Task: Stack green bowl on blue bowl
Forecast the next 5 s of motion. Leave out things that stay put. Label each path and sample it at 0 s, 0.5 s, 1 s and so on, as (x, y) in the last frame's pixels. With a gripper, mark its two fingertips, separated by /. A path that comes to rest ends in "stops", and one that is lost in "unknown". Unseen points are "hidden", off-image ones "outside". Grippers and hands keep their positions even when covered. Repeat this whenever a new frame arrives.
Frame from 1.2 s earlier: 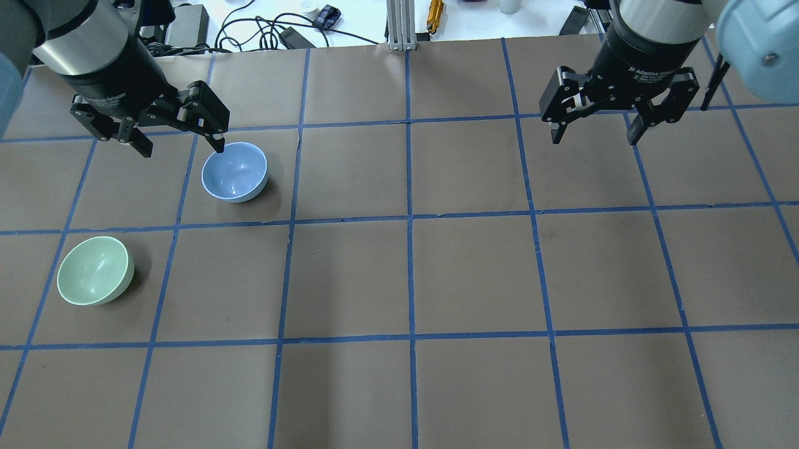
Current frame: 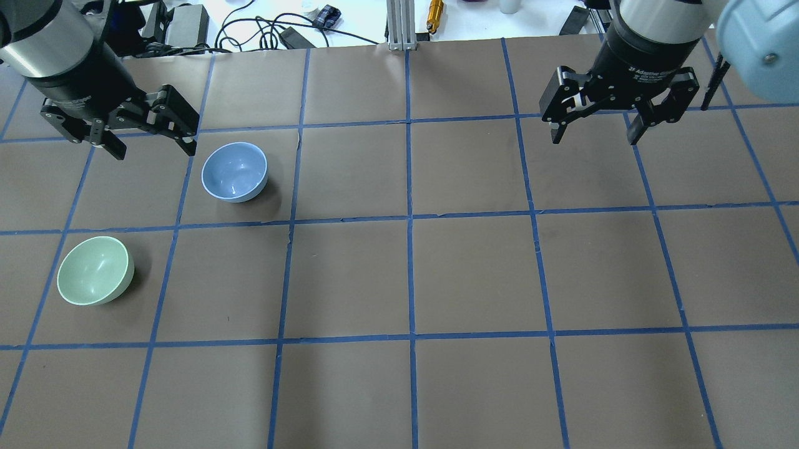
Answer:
green bowl: (96, 271) (96, 271) (96, 271) (96, 271) (96, 271) (96, 271) (92, 273) (88, 266) (100, 233) (129, 194) (184, 171)
robot's left gripper: (126, 155)/(190, 151) (101, 160)/(163, 158) (48, 194)/(102, 194) (23, 228)/(70, 229) (25, 255)/(67, 257) (43, 264)/(81, 265) (63, 278)/(78, 278) (71, 276)/(74, 276) (59, 240)/(62, 240) (110, 200)/(113, 200) (167, 179)/(169, 178)

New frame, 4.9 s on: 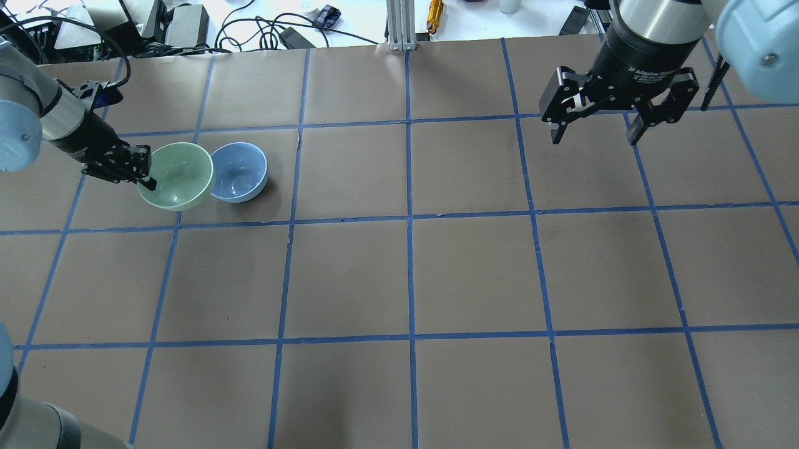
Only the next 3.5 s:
green bowl: (176, 176) (214, 156) (229, 158) (232, 168) stops
robot's left gripper: (162, 182)/(164, 182) (191, 168)/(193, 168) (203, 169)/(205, 169) (200, 172)/(207, 170) (177, 159)/(213, 152) (171, 143)/(223, 134) (178, 149)/(239, 140) (172, 153)/(236, 144)

